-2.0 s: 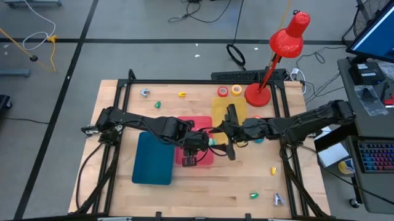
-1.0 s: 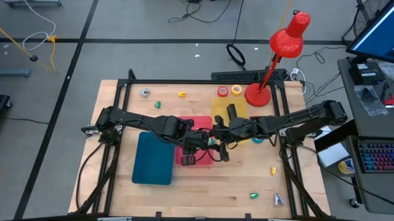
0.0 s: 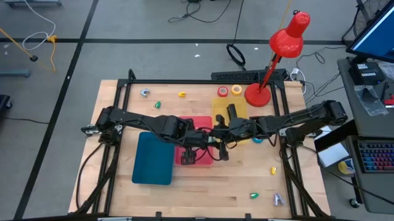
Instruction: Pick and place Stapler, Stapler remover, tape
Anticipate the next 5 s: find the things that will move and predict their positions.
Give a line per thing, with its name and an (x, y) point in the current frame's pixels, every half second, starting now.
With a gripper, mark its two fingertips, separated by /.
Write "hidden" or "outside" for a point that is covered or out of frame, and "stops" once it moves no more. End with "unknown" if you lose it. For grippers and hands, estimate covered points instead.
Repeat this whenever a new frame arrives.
mint green stapler: (209, 139) (210, 125) (221, 111) (226, 110) (226, 112) (225, 112) (224, 114) (221, 117) stops
robot's left gripper: (194, 137)/(195, 151) (188, 133)/(190, 151) (179, 121)/(184, 138) (178, 121)/(183, 139) (172, 127)/(178, 143) (170, 132)/(174, 147) stops
robot's right gripper: (203, 142)/(203, 137) (211, 129)/(212, 124) (221, 111)/(225, 108) (226, 108)/(231, 106) (223, 110)/(227, 108) (223, 109)/(227, 108) (222, 111)/(226, 110) (219, 114)/(224, 113) (218, 112)/(224, 111) (227, 105)/(232, 102) (232, 115)/(234, 111)

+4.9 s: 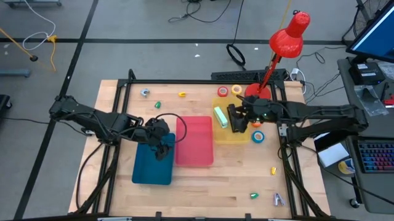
robot's left gripper: (169, 135)/(174, 148) (174, 132)/(177, 147) (172, 132)/(173, 146) (161, 130)/(160, 143) (159, 129)/(158, 143) (159, 129)/(158, 143) (159, 129)/(158, 143) (159, 129)/(158, 143) (159, 129)/(158, 143) (159, 135)/(156, 148) (159, 135)/(156, 148)
robot's right gripper: (231, 113)/(234, 109) (239, 122)/(241, 118) (245, 123)/(248, 119) (249, 140)/(250, 136) (254, 169)/(255, 164) (261, 177)/(261, 172) (257, 180)/(255, 175) (257, 182)/(255, 175) (250, 190)/(248, 180) (255, 202)/(253, 191) (256, 203)/(254, 192)

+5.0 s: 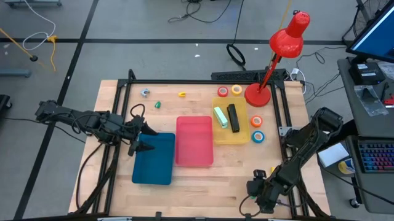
robot's right gripper: (256, 203)/(254, 192) (255, 201)/(254, 191) (254, 201)/(253, 191) (254, 201)/(253, 191) (254, 202)/(253, 191) (254, 202)/(253, 191) (254, 202)/(253, 191) (255, 198)/(255, 190) (255, 193)/(255, 189) (247, 184)/(247, 182) (230, 140)/(231, 138)

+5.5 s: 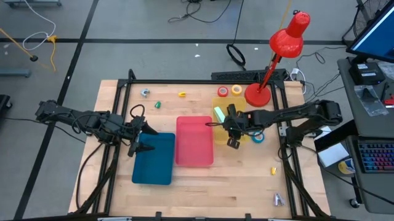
robot's right gripper: (230, 134)/(230, 132) (227, 135)/(228, 130) (231, 138)/(233, 132) (251, 148)/(253, 142) (269, 162)/(272, 157) (275, 166)/(282, 165) (275, 169)/(282, 169) (271, 172)/(278, 172) (271, 175)/(278, 175) (270, 170)/(277, 170) (271, 168)/(276, 168)

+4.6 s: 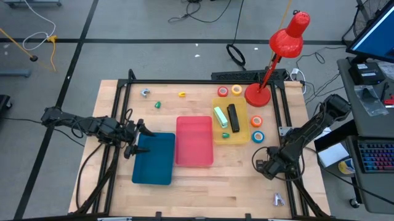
yellow staple remover: hidden hidden (257, 166) (238, 141) stops
robot's left gripper: (157, 137)/(151, 151) (157, 137)/(151, 151) (157, 137)/(151, 151) (157, 137)/(151, 151) (157, 137)/(151, 151) (157, 137)/(152, 150) (157, 137)/(152, 150) (157, 137)/(151, 149) (150, 121)/(142, 134) (162, 119)/(163, 128) (151, 107)/(161, 111)
robot's right gripper: (269, 169)/(276, 169) (272, 168)/(275, 168) (253, 166)/(255, 166) (233, 128)/(234, 128) (232, 130)/(234, 129) (238, 135)/(239, 134) (238, 139)/(240, 136) (233, 136)/(235, 134) (229, 123)/(229, 119) (240, 119)/(239, 115) (243, 118)/(242, 114)

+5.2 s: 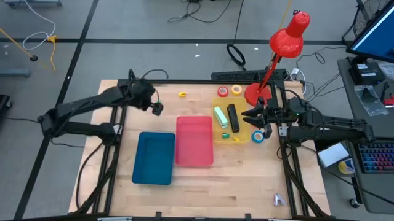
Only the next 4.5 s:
green staple remover: (158, 105) (158, 105) (158, 105) (158, 105) (158, 105) hidden hidden hidden (180, 88) (183, 89)
robot's left gripper: (153, 103)/(163, 108) (155, 98)/(165, 102) (155, 102)/(166, 106) (154, 102)/(165, 105) (153, 103)/(164, 105) (153, 100)/(165, 104) (151, 104)/(162, 109) (153, 106)/(159, 108) (156, 106)/(156, 106) (157, 100)/(158, 100)

